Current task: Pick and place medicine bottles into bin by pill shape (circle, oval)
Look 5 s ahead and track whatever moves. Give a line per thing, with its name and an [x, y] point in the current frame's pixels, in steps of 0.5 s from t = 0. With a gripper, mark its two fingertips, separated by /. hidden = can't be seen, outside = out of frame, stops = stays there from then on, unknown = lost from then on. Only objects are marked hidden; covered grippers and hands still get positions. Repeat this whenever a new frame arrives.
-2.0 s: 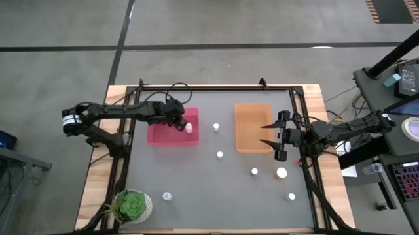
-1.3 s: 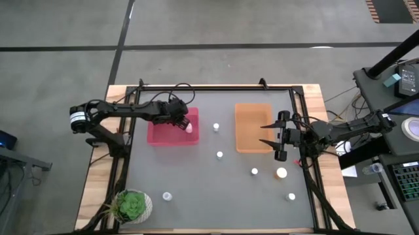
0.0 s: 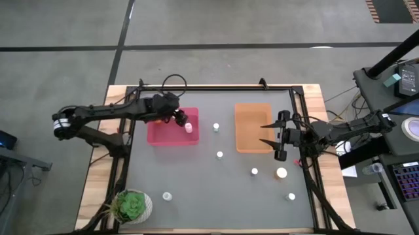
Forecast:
robot's left gripper: [175, 105]/[183, 111] [193, 106]/[198, 117] [200, 108]/[203, 121] [197, 110]/[200, 123] [193, 109]/[197, 123] stops
robot's right gripper: [263, 137]/[264, 126] [257, 135]/[258, 124] [247, 135]/[249, 126] [233, 131]/[236, 121] [220, 127]/[224, 119] [215, 125]/[220, 118] [211, 125]/[216, 119] [210, 129]/[215, 122] [211, 128]/[215, 124] [212, 128]/[215, 124] [218, 121]/[221, 117]

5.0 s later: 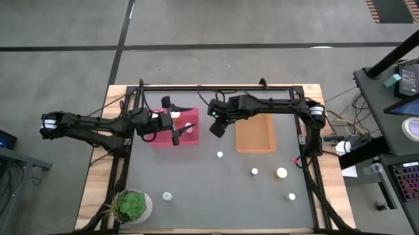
robot's right gripper: [218, 121]/[221, 117] [235, 111]/[238, 108] [243, 110]/[247, 107] [246, 111]/[249, 109] [245, 112]/[249, 109] [245, 112]/[249, 109] [244, 112]/[249, 108] [242, 109]/[247, 105] [232, 131]/[235, 125] [229, 154]/[230, 146] [228, 155]/[229, 146]

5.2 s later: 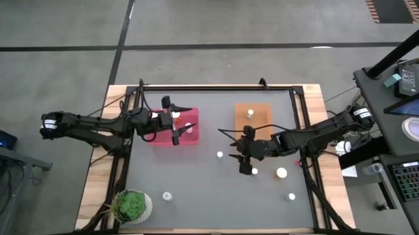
small white-capped medicine bottle: [254, 172] [254, 172] hidden hidden [254, 172] [254, 172] [254, 172] [254, 172] [253, 171] [251, 169] [247, 167]
robot's left gripper: [192, 109]/[195, 123] [192, 109]/[195, 123] [196, 118]/[197, 131] [204, 131]/[205, 144] [213, 133]/[213, 146] stops
robot's right gripper: [228, 155]/[229, 146] [233, 160]/[234, 152] [238, 169]/[238, 160] [237, 170]/[235, 161] [243, 164]/[242, 154] [258, 186]/[259, 180] [260, 180]/[263, 172] [259, 183]/[259, 172] [252, 179]/[252, 171] [252, 176]/[252, 170] [250, 175]/[251, 172]

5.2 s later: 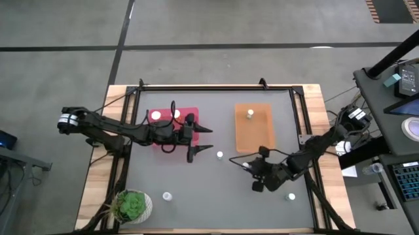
small white-capped medicine bottle: [245, 166] [225, 147] [215, 140] [215, 141] [215, 141] [215, 141] [215, 141] [206, 132] [183, 118] [181, 121] [179, 124]
robot's left gripper: [212, 132]/[213, 145] [202, 127]/[202, 141] [206, 134]/[206, 146] [214, 137]/[215, 149] [214, 136]/[215, 146] [214, 138]/[214, 143] [214, 138]/[214, 142] [206, 130]/[206, 133] [182, 115]/[185, 119] [175, 120]/[178, 123] [177, 123]/[180, 125]
robot's right gripper: [243, 171]/[243, 167] [222, 150]/[222, 146] [213, 142]/[213, 138] [212, 143]/[212, 139] [212, 143]/[212, 139] [212, 143]/[212, 139] [211, 144]/[212, 138] [220, 142]/[221, 134] [228, 140]/[229, 132] [227, 140]/[228, 132] [227, 137]/[228, 129]

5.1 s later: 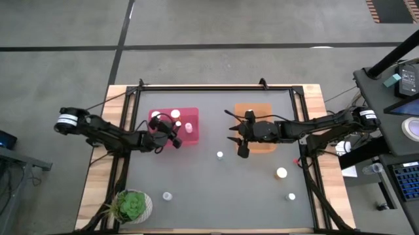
robot's left gripper: [177, 123]/[180, 126] [177, 123]/[180, 125] [176, 123]/[179, 126] [175, 122]/[180, 127] [174, 120]/[179, 125] [174, 112]/[180, 118] [181, 108]/[185, 117] [180, 106]/[185, 114] [177, 104]/[182, 112] stops
robot's right gripper: [227, 137]/[228, 129] [227, 137]/[228, 129] [227, 137]/[228, 129] [227, 137]/[228, 129] [227, 137]/[228, 129] [228, 138]/[229, 130] [226, 144]/[227, 137] [218, 149]/[220, 141] [218, 156]/[219, 145] [217, 160]/[218, 149] [215, 160]/[216, 150]

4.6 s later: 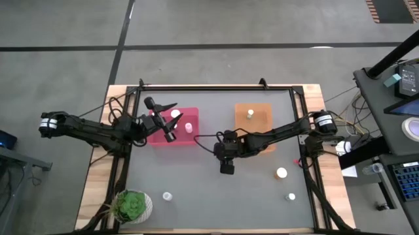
small white-capped medicine bottle: hidden hidden hidden hidden hidden hidden [240, 132] [258, 119] [261, 119] hidden hidden
robot's right gripper: [217, 159]/[218, 149] [215, 160]/[216, 150] [216, 160]/[217, 150] [216, 158]/[217, 152] [216, 157]/[217, 152] [219, 150]/[220, 144] [238, 132]/[240, 127] [257, 119]/[260, 115] [258, 120]/[261, 117] stops

